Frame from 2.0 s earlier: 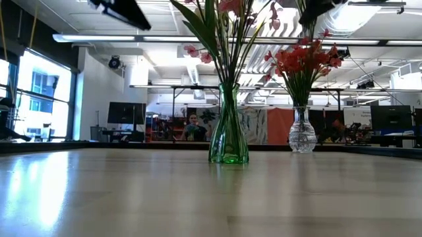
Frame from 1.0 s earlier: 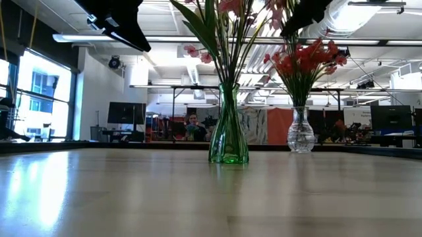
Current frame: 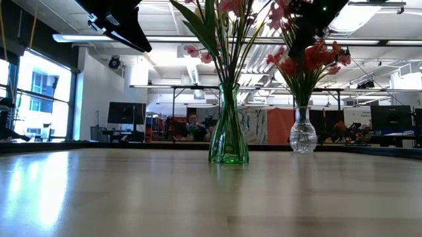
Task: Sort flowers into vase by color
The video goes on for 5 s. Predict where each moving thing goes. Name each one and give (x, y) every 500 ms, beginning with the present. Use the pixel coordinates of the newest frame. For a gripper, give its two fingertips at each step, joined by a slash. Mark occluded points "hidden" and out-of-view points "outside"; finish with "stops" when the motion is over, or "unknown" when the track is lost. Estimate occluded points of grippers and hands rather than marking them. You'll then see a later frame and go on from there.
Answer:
clear glass vase: (303, 132) (303, 132) (304, 132) (306, 132) (310, 132) (314, 132) stops
red flower stem: (293, 53) (292, 60) (292, 67) (292, 71) (291, 73) (291, 75) (290, 76) (291, 76) (292, 77) stops
robot's right gripper: (291, 56)/(291, 56) (285, 76)/(285, 76) (284, 82)/(286, 81) (286, 53)/(292, 53) (287, 58)/(287, 58) (280, 60)/(282, 60) (278, 43)/(285, 45) (287, 44)/(291, 45) (289, 50)/(290, 51) (290, 38)/(297, 39) outside/(299, 8)

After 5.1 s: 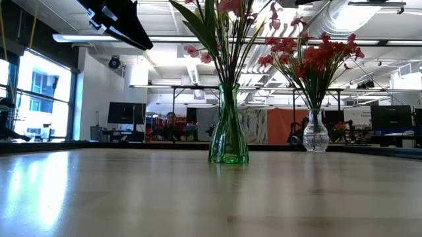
clear glass vase: (315, 132) (315, 132) (315, 132) (315, 132) (309, 132) (307, 132) (305, 132) (303, 132) (300, 132) (302, 132) (306, 131)
red flower stem: (294, 77) (294, 77) (294, 77) (294, 77) (289, 78) (286, 78) (283, 79) (280, 79) (276, 80) (277, 78) (281, 75)
robot's right gripper: outside/(297, 5) (313, 78)/(315, 86) (314, 116)/(333, 117) (308, 113)/(324, 114) (301, 119)/(315, 118) (306, 122)/(312, 122) (305, 115)/(317, 115) (293, 119)/(308, 120) (294, 123)/(304, 123) (296, 124)/(302, 123) (305, 120)/(312, 120)

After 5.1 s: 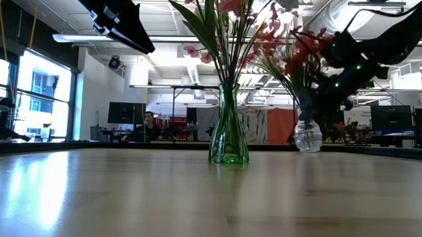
green glass vase: (229, 128) (229, 128) (229, 128) (229, 128) (229, 128) (229, 128) (229, 128) (234, 128) (238, 128) (233, 127) (201, 124)
clear glass vase: (307, 131) (299, 129) stops
red flower stem: (282, 74) (285, 65) (282, 68) stops
robot's left gripper: (149, 52)/(153, 51) (148, 51)/(152, 50) (110, 68)/(111, 67) (94, 63)/(95, 62) (110, 89)/(111, 89) (165, 78)/(163, 74) (189, 99)/(192, 94) (230, 98)/(236, 92) (241, 92)/(247, 89) (244, 91)/(249, 89) (210, 87)/(214, 88)
robot's right gripper: (303, 118)/(309, 119) (295, 115)/(301, 116) (296, 119)/(303, 121) (291, 115)/(302, 118) (307, 110)/(317, 113) (303, 98)/(312, 106) (291, 106)/(301, 110) stops

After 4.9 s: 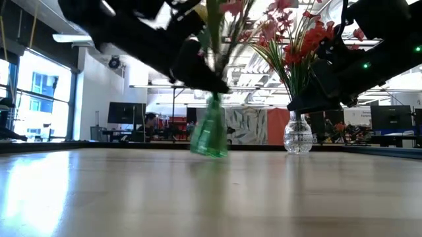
green glass vase: (212, 123) (158, 128) (134, 130) (130, 130) stops
robot's left gripper: (227, 90)/(230, 90) (152, 101)/(157, 103) (138, 108)/(145, 110) (120, 114)/(126, 118) (114, 97)/(120, 95) (123, 84)/(129, 82) (126, 87)/(132, 83) (127, 86)/(133, 82) (122, 74)/(125, 68) (114, 67)/(106, 56) (110, 54)/(101, 45)
robot's right gripper: (289, 107)/(299, 111) (289, 107)/(299, 111) (289, 107)/(299, 110) (289, 107)/(299, 110) (300, 108)/(309, 112) (331, 70)/(328, 74) (346, 46)/(346, 46) (346, 51)/(346, 51) stops

